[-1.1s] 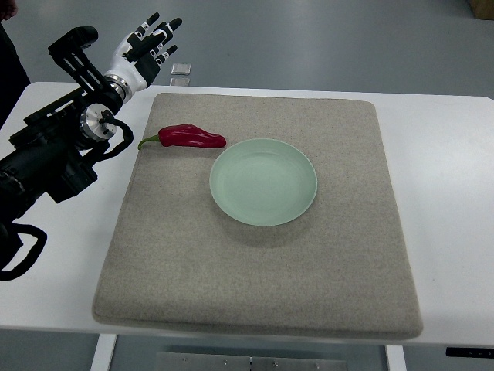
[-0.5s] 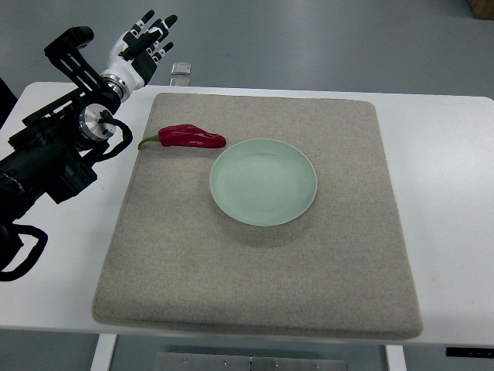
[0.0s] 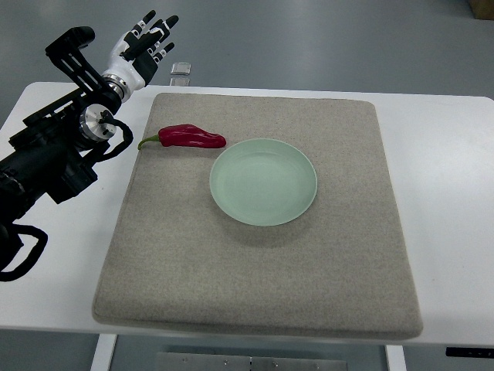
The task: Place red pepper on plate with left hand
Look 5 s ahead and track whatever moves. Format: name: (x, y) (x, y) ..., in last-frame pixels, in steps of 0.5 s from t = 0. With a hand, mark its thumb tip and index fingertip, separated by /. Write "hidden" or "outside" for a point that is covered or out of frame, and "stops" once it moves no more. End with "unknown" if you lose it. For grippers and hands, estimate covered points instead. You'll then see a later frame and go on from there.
red pepper: (188, 137) (188, 137) (188, 137) (188, 137) (188, 137) (188, 137) (188, 137) (188, 137) (188, 137) (193, 124) (224, 125)
black and white robot hand: (177, 18)/(154, 12) (192, 32)/(169, 15) (207, 47)/(184, 19) (232, 99)/(226, 55) (220, 116)/(225, 72) (208, 134)/(225, 89) (196, 151)/(224, 107) (196, 145)/(215, 117) (197, 140)/(206, 128) (203, 127)/(212, 116) (232, 131)/(243, 119)

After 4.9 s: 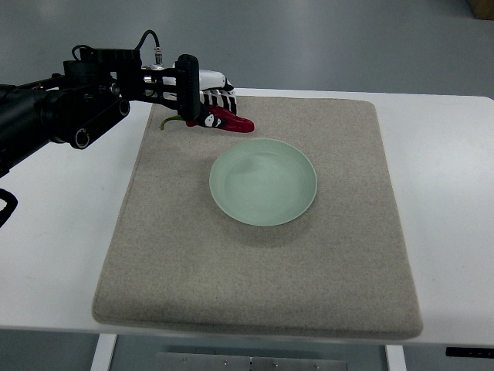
red pepper: (215, 119) (260, 149) (262, 154) (262, 158) stops
black and white robot hand: (224, 124)/(234, 113) (267, 155)/(280, 144) (269, 160)/(283, 148) (267, 163)/(290, 142) (244, 149)/(268, 117) (208, 124)/(223, 79) (181, 94)/(179, 46) (174, 56)/(145, 24) (175, 28)/(146, 15) (172, 19)/(145, 12) (171, 19)/(146, 14)

